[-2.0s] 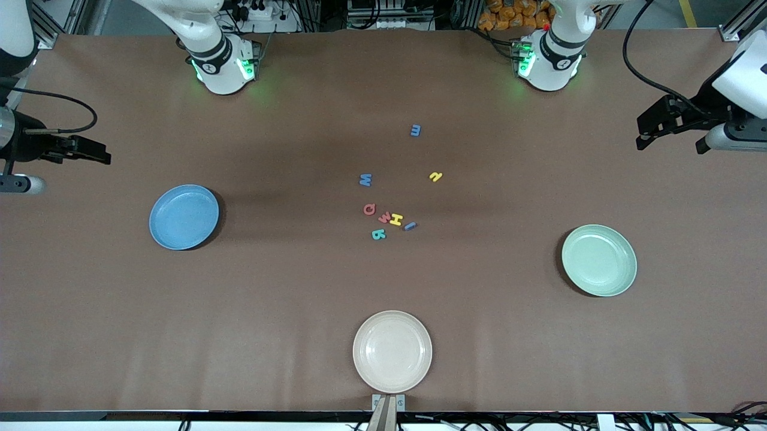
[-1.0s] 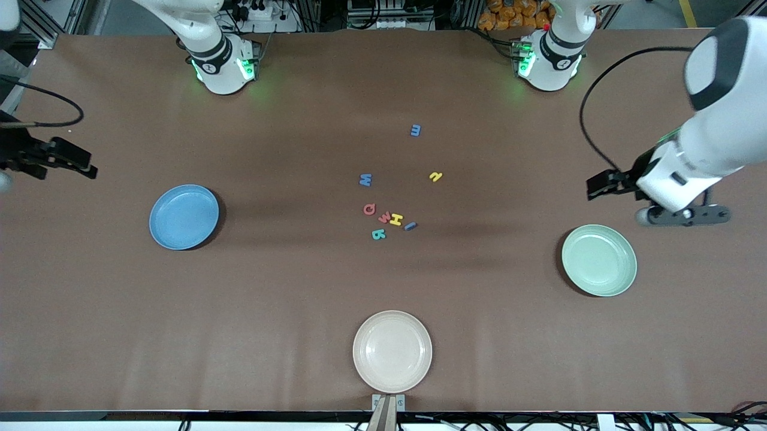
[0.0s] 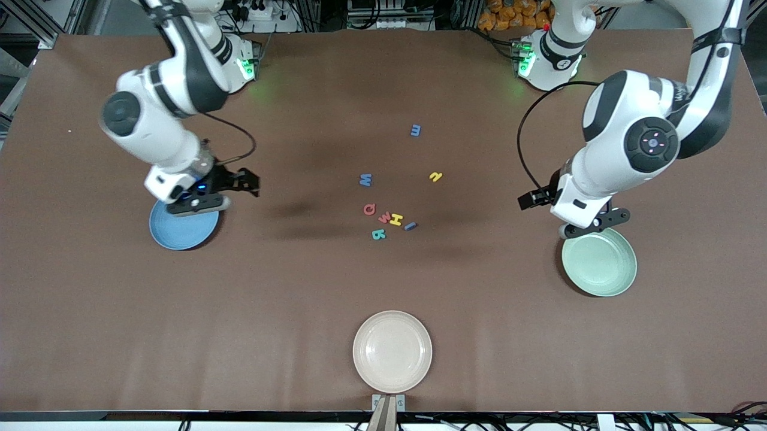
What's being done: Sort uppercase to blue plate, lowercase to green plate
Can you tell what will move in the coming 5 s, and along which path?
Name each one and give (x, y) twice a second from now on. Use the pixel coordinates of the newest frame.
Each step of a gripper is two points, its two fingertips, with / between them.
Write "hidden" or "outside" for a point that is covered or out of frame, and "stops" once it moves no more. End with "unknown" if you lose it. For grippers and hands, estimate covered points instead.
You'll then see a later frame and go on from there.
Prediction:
robot's left gripper: (525, 206)/(561, 194) (519, 219)/(551, 204) (506, 232)/(533, 212) (500, 239)/(525, 217) (488, 241)/(512, 219) (479, 242)/(502, 219) (478, 242)/(501, 219) (469, 239)/(490, 215) (456, 241)/(476, 215) (425, 240)/(442, 213) (385, 226)/(401, 199)
robot's right gripper: (223, 200)/(256, 194) (287, 199)/(318, 197) (329, 206)/(359, 209) (346, 206)/(375, 211) (349, 207)/(375, 213) (352, 209)/(374, 214) (357, 211)/(372, 214) (359, 212)/(370, 215) (328, 223)/(339, 224) (279, 224)/(292, 223) (213, 219)/(226, 216)

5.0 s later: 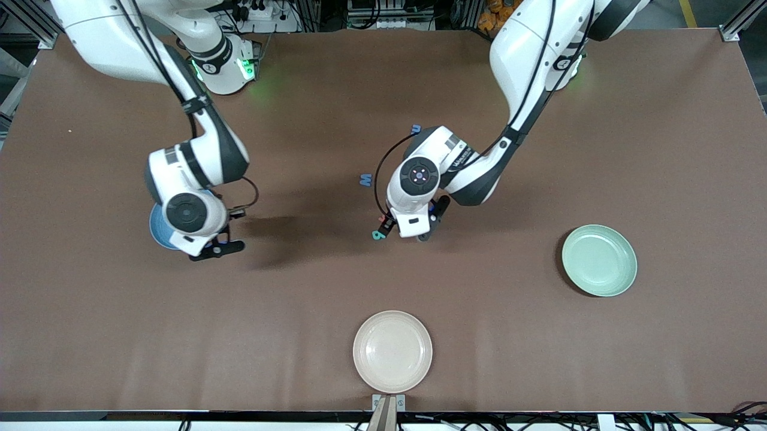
red letter w: (385, 218) hidden hidden hidden hidden hidden hidden hidden hidden hidden (591, 238)
robot's left gripper: (387, 226)/(403, 199) (374, 223)/(390, 198) (371, 224)/(388, 200) (374, 228)/(393, 206) (374, 231)/(394, 210) (374, 231)/(394, 211) (375, 227)/(386, 215) (376, 226)/(386, 217) (398, 240)/(407, 230) (479, 258)/(486, 245) (565, 248)/(573, 237)
robot's right gripper: (217, 219)/(230, 217) (184, 222)/(196, 218) (182, 220)/(204, 212) (234, 211)/(256, 206) (276, 207)/(300, 206) (304, 204)/(327, 202) (313, 203)/(336, 200) (319, 203)/(340, 198) (333, 201)/(353, 193) (344, 197)/(364, 189) (349, 188)/(369, 182)

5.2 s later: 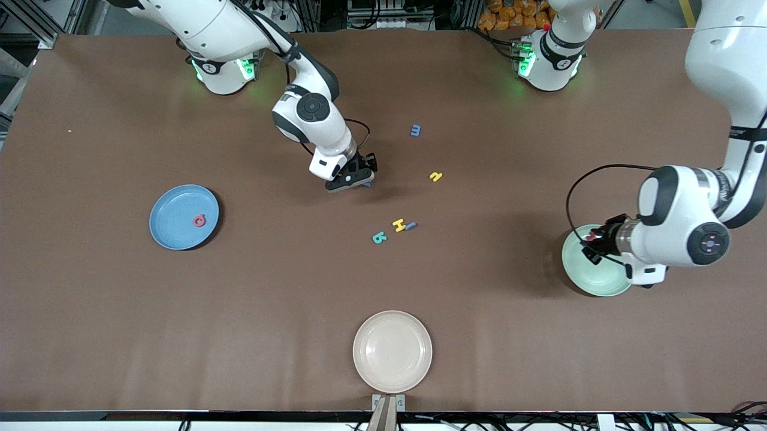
robot's left gripper: (583, 245)/(592, 233) (607, 242)/(616, 231) (604, 250)/(621, 230) (597, 254)/(619, 229) (572, 255)/(593, 230) (555, 261)/(575, 233) (511, 262)/(526, 233) (455, 248)/(464, 216) (426, 243)/(424, 211) (413, 243)/(407, 213) (414, 246)/(408, 216)
robot's right gripper: (350, 186)/(369, 179) (354, 182)/(373, 176) (357, 181)/(375, 177) (357, 180)/(374, 177) (361, 180)/(371, 179) (359, 182)/(369, 181) (327, 200)/(338, 198) (280, 212)/(291, 209) (236, 215)/(248, 211) (204, 210)/(215, 205) (190, 211)/(211, 201)

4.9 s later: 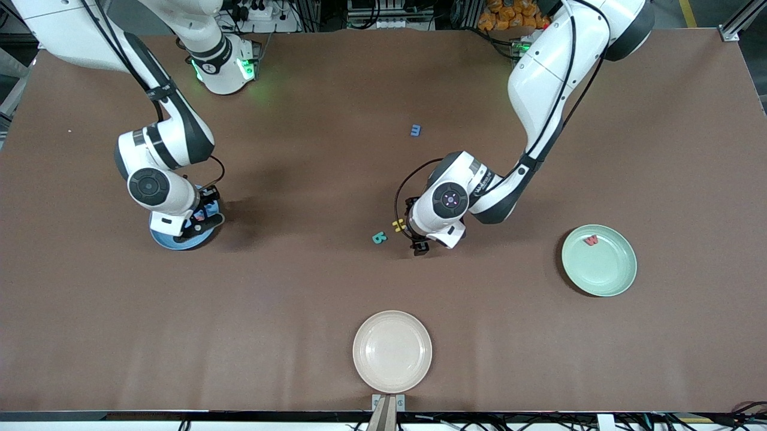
blue letter E: hidden hidden hidden hidden (409, 235) (410, 235) (450, 250) (501, 260) (581, 259) (592, 259) (590, 260)
robot's left gripper: (413, 246)/(407, 216) (414, 247)/(408, 217) (413, 247)/(407, 217) (413, 248)/(407, 219) (411, 242)/(409, 233) (411, 242)/(409, 233) (429, 255)/(427, 246) (507, 271)/(506, 262) (586, 268)/(586, 258) (604, 269)/(605, 246) (597, 274)/(600, 240)
robot's right gripper: (192, 210)/(209, 202) (199, 210)/(225, 198) (253, 209)/(282, 200) (290, 207)/(321, 205) (295, 231)/(328, 228) (298, 240)/(332, 237) (314, 231)/(348, 228) (338, 220)/(372, 217) (358, 227)/(391, 225) (370, 230)/(399, 234) (370, 232)/(395, 236)

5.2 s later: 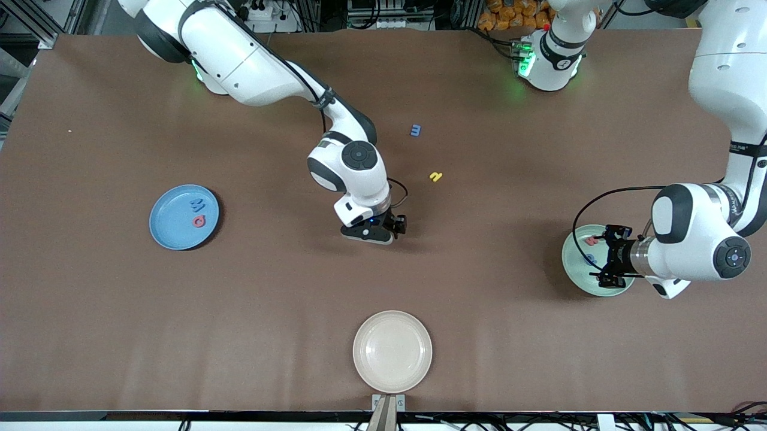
robot's left gripper: (594, 274)/(597, 240) (591, 275)/(595, 241) (589, 276)/(592, 243) (587, 276)/(592, 243) (575, 269)/(581, 236) (547, 242)/(557, 211) (514, 222)/(527, 193) (503, 216)/(517, 188) (493, 213)/(510, 186) (494, 218)/(511, 192) (494, 220)/(511, 194)
robot's right gripper: (370, 233)/(395, 237) (371, 229)/(393, 235) (380, 226)/(400, 237) (381, 225)/(399, 237) (386, 220)/(404, 233) (388, 220)/(407, 233) (392, 221)/(410, 233) (396, 221)/(410, 230) stops

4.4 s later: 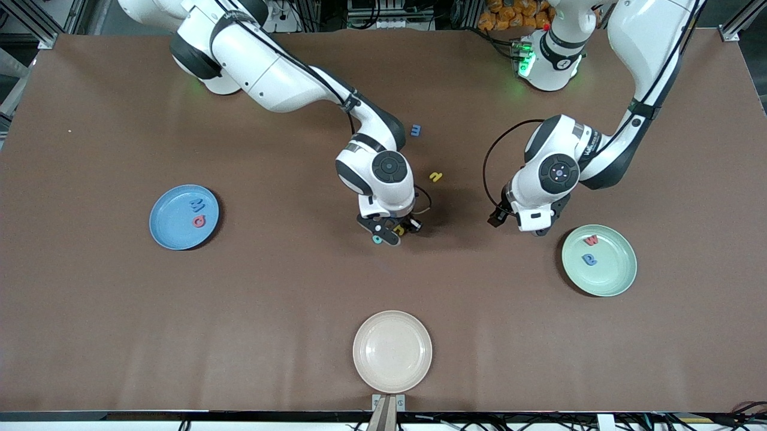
yellow letter H: (398, 227) hidden hidden hidden hidden hidden hidden hidden (175, 220) hidden (175, 220)
robot's left gripper: (494, 217)/(511, 191) (494, 220)/(511, 194) (492, 219)/(509, 194) (476, 211)/(496, 187) (434, 184)/(454, 162) (427, 183)/(448, 164) (426, 187)/(447, 169) stops
robot's right gripper: (397, 224)/(406, 230) (397, 224)/(406, 230) (389, 231)/(399, 235) (349, 235)/(360, 237) (286, 226)/(298, 225) (222, 203)/(234, 200) (180, 209)/(190, 203) (155, 221)/(167, 210) (159, 223)/(182, 206) (207, 210)/(234, 202) (270, 188)/(299, 185)

